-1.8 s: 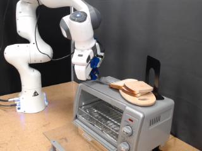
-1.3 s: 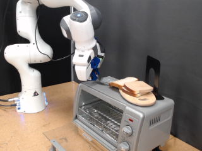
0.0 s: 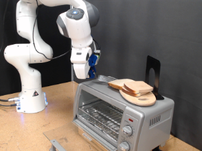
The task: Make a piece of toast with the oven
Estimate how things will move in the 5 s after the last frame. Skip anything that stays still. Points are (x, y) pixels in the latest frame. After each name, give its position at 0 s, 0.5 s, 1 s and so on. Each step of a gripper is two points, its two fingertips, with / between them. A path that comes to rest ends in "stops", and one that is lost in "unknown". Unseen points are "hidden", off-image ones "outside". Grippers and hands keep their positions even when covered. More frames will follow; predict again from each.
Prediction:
slice of white bread: (122, 84) (120, 83) (119, 83) (121, 80) (123, 78) (123, 76) (122, 74) (119, 77) (116, 83) stops
metal spatula with blue grip block: (96, 74) (96, 76) (96, 77) (98, 75) (100, 73) (100, 71) (99, 69) (96, 71) (90, 77) (88, 80) (91, 79)
gripper: (88, 76)/(91, 69) (88, 80)/(91, 73) (89, 80)/(93, 73) (91, 78)/(94, 72) (93, 75)/(95, 69) (94, 74)/(97, 68) (92, 72)/(95, 66) (89, 73)/(92, 67) (84, 79)/(87, 73) (80, 83)/(84, 77) (84, 82)/(87, 76)

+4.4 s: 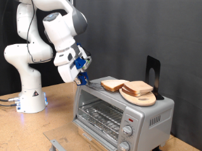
slice of white bread: (115, 85) (115, 84) (117, 84) (117, 83) (117, 83) (117, 83) (117, 81) (117, 80) (117, 79) (118, 76) (118, 71)
metal spatula with blue grip block: (87, 80) (90, 79) (94, 78) (98, 78) (100, 80) (99, 79) (100, 77) (100, 75) (99, 74) (99, 71) (99, 67)
gripper: (80, 83)/(84, 77) (83, 82)/(86, 76) (87, 81)/(90, 75) (91, 81)/(94, 75) (94, 83)/(97, 77) (93, 82)/(95, 76) (94, 79)/(96, 74) (94, 78)/(96, 72) (93, 76)/(96, 71) (93, 74)/(96, 69) (93, 69)/(96, 64)

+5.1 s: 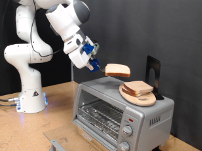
slice of white bread: (117, 70) (113, 70) (99, 68) (77, 74) (67, 80) (68, 100) (69, 110) (73, 111) (77, 112) (88, 113) (97, 114)
metal spatula with blue grip block: (99, 66) (94, 66) (80, 66) (59, 70) (49, 75) (51, 93) (52, 102) (53, 104) (55, 107) (66, 108) (74, 109)
gripper: (93, 69)/(95, 64) (90, 68)/(92, 63) (74, 69)/(77, 64) (51, 73)/(57, 67) (40, 77)/(47, 71) (43, 94)/(50, 89) (44, 109)/(51, 102) (46, 109)/(49, 103) (48, 110)/(51, 104) (58, 111)/(59, 105) (74, 111)/(74, 106)

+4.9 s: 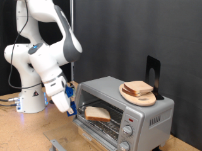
slice of white bread: (97, 114) (98, 113) (98, 112) (99, 112) (100, 113) (106, 112) (109, 112) stops
metal spatula with blue grip block: (75, 109) (71, 109) (66, 109) (64, 107) (65, 105) (70, 105) (72, 105) (66, 103) (63, 102) (52, 91) (59, 84)
gripper: (72, 112)/(72, 106) (78, 109)/(77, 104) (62, 112)/(61, 107) (58, 110)/(57, 105) (60, 108)/(60, 103) (65, 107)/(66, 102) (69, 107)/(69, 102) (62, 107)/(63, 101) (58, 105)/(59, 99) (46, 94)/(49, 89) (49, 89)/(52, 84)

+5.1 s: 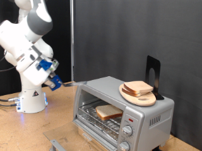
metal spatula with blue grip block: (61, 82) (78, 77) (86, 73) (98, 71) (103, 77) (104, 81) stops
gripper: (54, 86)/(56, 82) (75, 79)/(75, 75) (81, 77)/(81, 73) (95, 74)/(93, 70) (99, 80)/(98, 76) (103, 83)/(101, 77) (105, 82)/(102, 76) (104, 71)/(101, 65) (90, 72)/(89, 65) (78, 77)/(80, 69) (62, 79)/(66, 69)

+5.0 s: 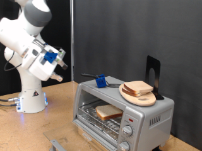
gripper: (62, 79)/(66, 69) (57, 80)/(60, 68) (49, 80)/(50, 63) (49, 77)/(51, 58) (34, 87)/(38, 67) (31, 88)/(34, 68) (13, 106)/(21, 86) (5, 127)/(14, 107) (11, 140)/(20, 120) (34, 138)/(40, 119) (46, 138)/(52, 120)

